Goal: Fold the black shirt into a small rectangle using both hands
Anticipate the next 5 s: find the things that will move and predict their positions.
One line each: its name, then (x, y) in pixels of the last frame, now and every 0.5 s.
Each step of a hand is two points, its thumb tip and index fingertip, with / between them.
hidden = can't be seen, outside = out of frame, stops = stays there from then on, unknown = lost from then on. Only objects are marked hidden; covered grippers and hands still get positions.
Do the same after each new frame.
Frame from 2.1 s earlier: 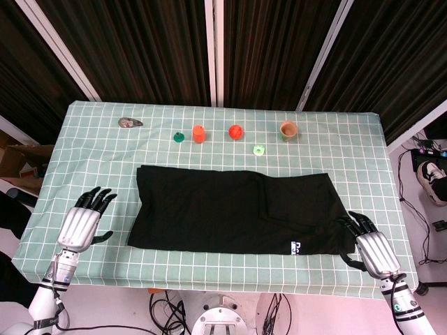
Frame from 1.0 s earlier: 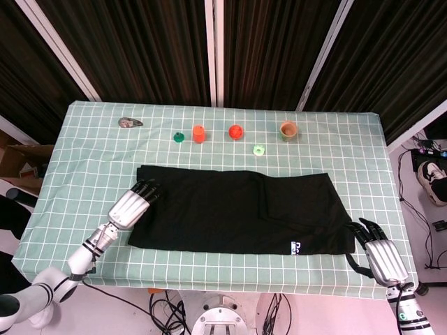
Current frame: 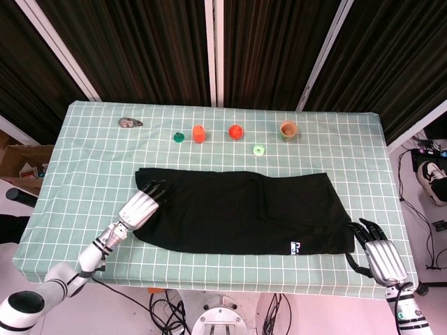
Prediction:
black shirt: (240, 213) (229, 214) (173, 215) (168, 214) (200, 211) (210, 211) stops
left robot hand: (158, 213)/(167, 198) (145, 214)/(152, 198) (86, 211)/(89, 195) (96, 206)/(102, 190) (185, 203)/(195, 189) (230, 211)/(240, 198) (225, 208)/(239, 177) (176, 213)/(185, 170) (136, 223)/(138, 179) (132, 229)/(132, 185) (135, 231)/(136, 187)
right robot hand: (346, 253)/(344, 225) (346, 253)/(342, 225) (344, 253)/(340, 225) (346, 254)/(342, 227) (355, 256)/(353, 229) (359, 258)/(356, 230) (360, 255)/(358, 227) (329, 238)/(321, 212) (256, 221)/(241, 200) (234, 227)/(218, 207) (257, 239)/(241, 217)

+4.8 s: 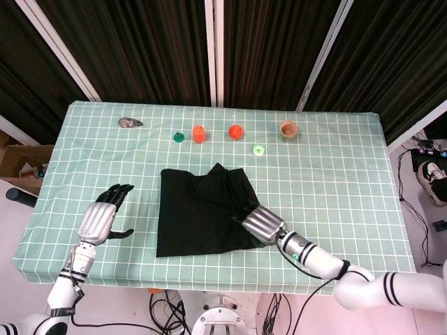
left robot hand: (133, 230)/(133, 186) (138, 231)/(139, 187) (133, 232)/(132, 187) (126, 233)/(123, 189) (125, 233)/(122, 189) (128, 234)/(125, 191) (134, 234)/(141, 199) (152, 227)/(164, 201) (165, 222)/(178, 199) (167, 222)/(175, 201) (156, 220)/(162, 201)
right robot hand: (246, 237)/(231, 217) (273, 241)/(256, 218) (250, 201)/(233, 182) (236, 191)/(224, 179) (233, 185)/(227, 172) (262, 188)/(258, 174) (297, 193)/(286, 165) (334, 209)/(324, 173) (345, 218)/(338, 181) (345, 221)/(339, 183) (347, 223)/(344, 185)

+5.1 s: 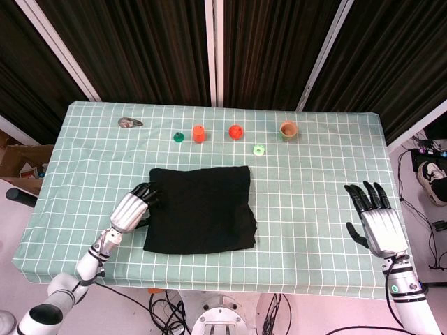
black shirt: (200, 211) (176, 212) (187, 209) (202, 209) stops
left robot hand: (154, 220)/(159, 200) (133, 220)/(139, 199) (168, 206)/(177, 189) (212, 207)/(223, 191) (221, 210)/(241, 174) (215, 204)/(228, 179) (214, 201)/(223, 180) (212, 230)/(225, 208) (222, 247)/(235, 226) (211, 237)/(222, 216) (143, 214)/(144, 186)
right robot hand: (348, 223)/(345, 186) (355, 226)/(354, 189) (368, 231)/(371, 193) (376, 235)/(381, 198) (373, 234)/(377, 196) (372, 234)/(376, 197) (372, 234)/(376, 197) (371, 235)/(375, 198) (374, 237)/(378, 200) (376, 238)/(381, 201) (381, 238)/(386, 200)

